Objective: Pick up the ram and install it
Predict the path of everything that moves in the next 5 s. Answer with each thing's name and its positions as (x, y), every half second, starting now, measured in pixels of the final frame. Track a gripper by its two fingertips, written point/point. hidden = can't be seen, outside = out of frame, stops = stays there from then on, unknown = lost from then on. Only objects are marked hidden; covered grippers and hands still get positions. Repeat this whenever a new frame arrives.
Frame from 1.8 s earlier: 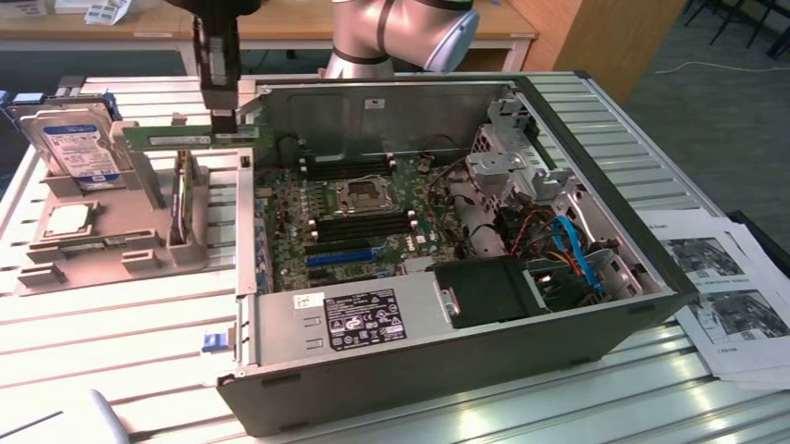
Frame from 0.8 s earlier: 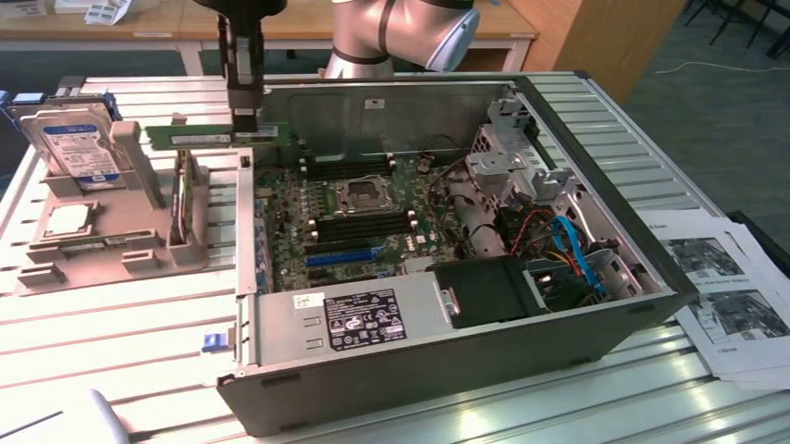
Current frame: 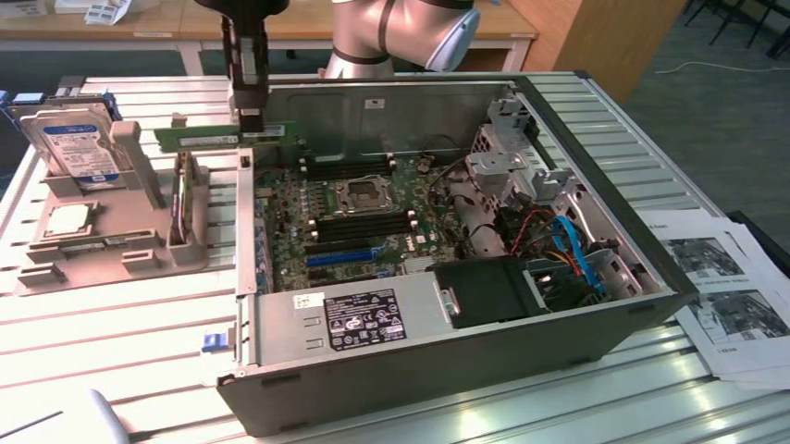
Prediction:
green RAM stick: (226, 137) (238, 137) (250, 136) (262, 136) (278, 135) (300, 134) (321, 133) (341, 132) (350, 132) stops
black two-finger gripper: (252, 132)/(253, 128) (263, 132)/(265, 128) (275, 131)/(276, 128) (287, 131)/(288, 127) (303, 130)/(304, 126) (326, 129)/(326, 125) (347, 128)/(347, 124) (366, 126)/(366, 123) (376, 126)/(376, 122) stops

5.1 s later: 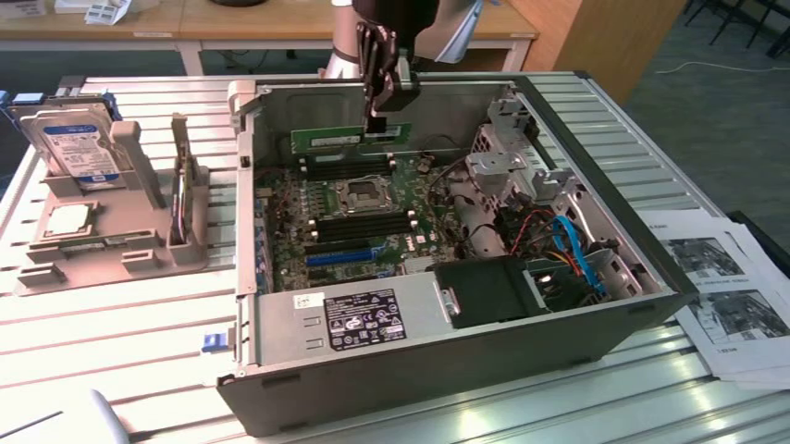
green RAM stick: (351, 139) (351, 146) (351, 152) (351, 158) (351, 159) (352, 160) (353, 161) (354, 162) (364, 170) (363, 177) (362, 183)
black two-finger gripper: (377, 133)/(377, 130) (376, 139)/(376, 136) (375, 146)/(375, 142) (374, 152)/(374, 148) (375, 153)/(375, 149) (376, 154)/(376, 150) (378, 154)/(378, 151) (379, 155)/(379, 152) (389, 165)/(389, 162) (388, 172)/(388, 169) (387, 178)/(387, 174)

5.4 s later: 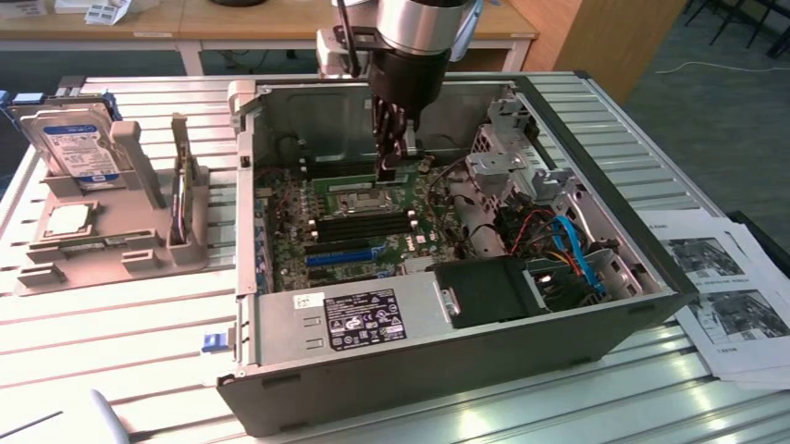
green RAM stick: (362, 186) (362, 191) (362, 193) (364, 193) (370, 192) (370, 195) (370, 199) stops
black two-finger gripper: (386, 181)/(386, 178) (385, 186)/(385, 182) (385, 188)/(385, 184) (387, 189)/(387, 185) (392, 189)/(392, 185) (393, 191)/(393, 188) (392, 195)/(392, 192) stops

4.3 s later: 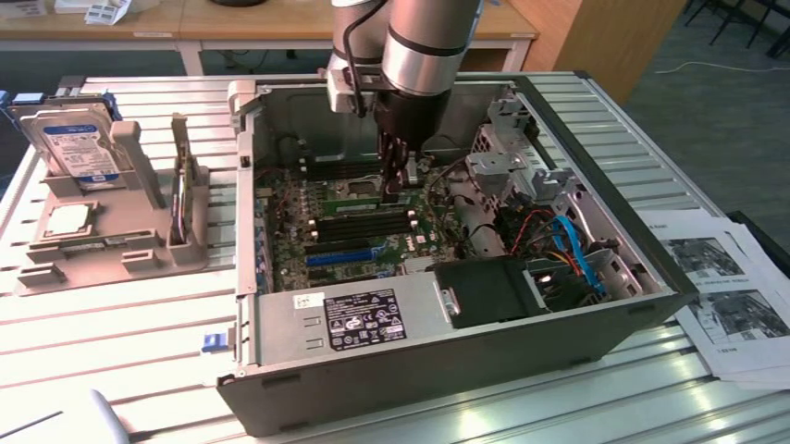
green RAM stick: (368, 207) (368, 203) (369, 199) (370, 196) (371, 191) (371, 184) (372, 177) (373, 171) stops
black two-finger gripper: (390, 203)/(390, 200) (391, 200)/(391, 196) (391, 196)/(391, 192) (392, 192)/(392, 188) (393, 187)/(393, 184) (394, 181)/(394, 178) (394, 175)/(394, 171) (395, 170)/(395, 166) stops

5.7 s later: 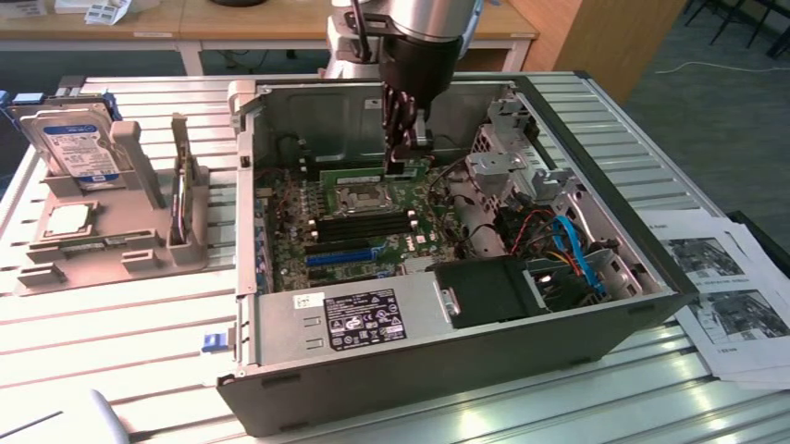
green RAM stick: (373, 176) (372, 183) (371, 188) (370, 193) (369, 198) (369, 202) (368, 208) (367, 212) (365, 217) stops
black two-finger gripper: (395, 174)/(395, 170) (394, 179)/(394, 176) (393, 184)/(393, 181) (393, 189)/(393, 186) (392, 194)/(392, 190) (391, 199)/(391, 195) (390, 204)/(390, 200) (388, 209)/(388, 205) (388, 213)/(388, 210) stops

